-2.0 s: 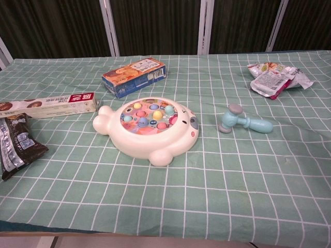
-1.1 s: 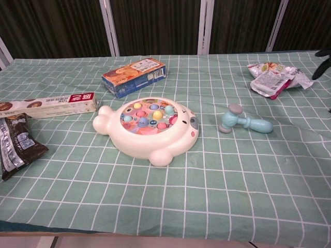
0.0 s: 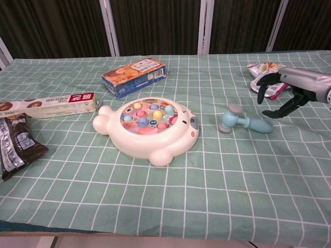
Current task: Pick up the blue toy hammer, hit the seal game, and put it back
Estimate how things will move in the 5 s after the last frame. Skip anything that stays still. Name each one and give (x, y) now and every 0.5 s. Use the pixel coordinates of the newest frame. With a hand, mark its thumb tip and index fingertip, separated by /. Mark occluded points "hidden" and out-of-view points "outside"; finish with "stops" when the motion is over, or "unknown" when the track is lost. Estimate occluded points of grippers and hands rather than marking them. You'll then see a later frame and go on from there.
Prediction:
five-fingered robot hand: (263, 112)/(260, 103) (253, 117)/(250, 111) (248, 119)/(246, 113) (244, 122)/(242, 116) (242, 123)/(241, 117) (241, 123)/(240, 117) (240, 124)/(241, 117) (240, 124)/(241, 118) (240, 123)/(243, 117) (240, 122)/(242, 117) (238, 121)/(241, 115)

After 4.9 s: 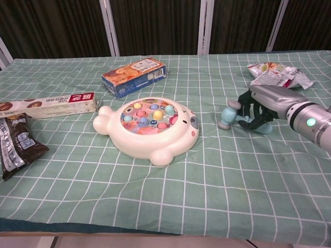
blue toy hammer: (244, 119) (236, 110) (208, 86) (154, 100) (157, 96) (162, 105) (167, 100) (172, 100) (179, 91) (186, 94) (195, 87)
five-fingered robot hand: (238, 122)/(241, 116) (231, 113)/(233, 107) (203, 89)/(204, 82) (151, 105)/(151, 97) (154, 102)/(155, 94) (156, 110)/(157, 102) (161, 105)/(162, 97) (166, 105)/(167, 97) (173, 96)/(174, 88) (181, 99)/(181, 91) (189, 92)/(190, 84)

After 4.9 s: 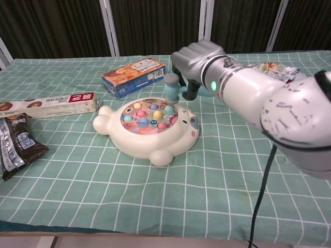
blue toy hammer: (189, 89) (218, 76) (251, 100) (271, 116) (272, 117) (272, 119) (275, 120) (278, 119) (279, 119) stops
five-fingered robot hand: (183, 95)/(184, 86) (212, 82)/(213, 74) (246, 105)/(248, 98) (266, 120)/(270, 113) (267, 122)/(272, 115) (268, 124)/(273, 116) (270, 125)/(272, 115) (272, 124)/(272, 113) (273, 124)/(272, 112) (273, 123)/(273, 111) (275, 123)/(275, 110)

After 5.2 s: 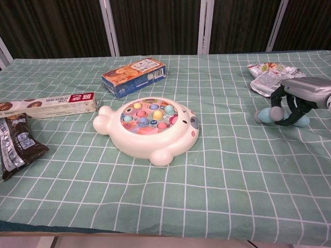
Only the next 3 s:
blue toy hammer: (281, 117) (280, 114) (278, 112) stops
five-fingered robot hand: (275, 122)/(275, 110) (277, 119)/(277, 106) (276, 116)/(276, 103) (276, 113)/(277, 101) (277, 111)/(279, 100) (281, 109)/(282, 98) (309, 105)/(295, 66)

